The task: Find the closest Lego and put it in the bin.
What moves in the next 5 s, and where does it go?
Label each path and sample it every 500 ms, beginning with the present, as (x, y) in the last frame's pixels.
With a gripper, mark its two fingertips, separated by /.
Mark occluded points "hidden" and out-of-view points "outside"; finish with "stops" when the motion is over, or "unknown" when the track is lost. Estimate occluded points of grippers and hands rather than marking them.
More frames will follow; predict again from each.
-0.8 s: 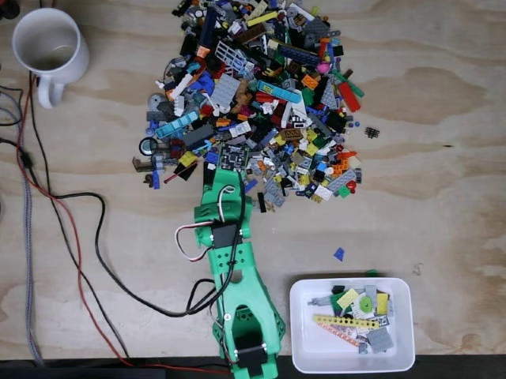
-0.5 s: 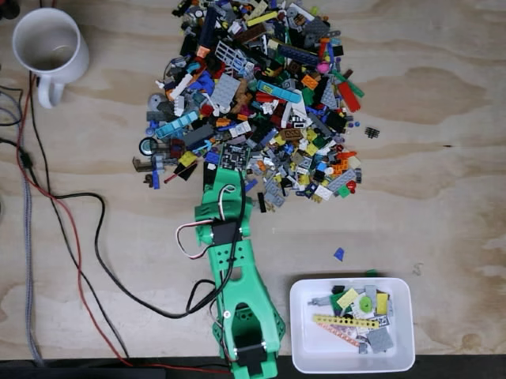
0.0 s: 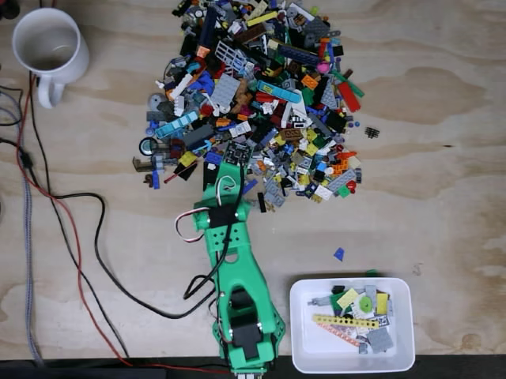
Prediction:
gripper: (222, 200)/(222, 200) (223, 212)/(228, 216) (221, 204)/(227, 209) (221, 206)/(227, 210) (222, 206)/(227, 209) (223, 206)/(227, 209) (223, 206)/(226, 208) (237, 192)/(240, 194) (324, 248)/(325, 251) (354, 314)/(355, 322) (359, 266)/(360, 266)

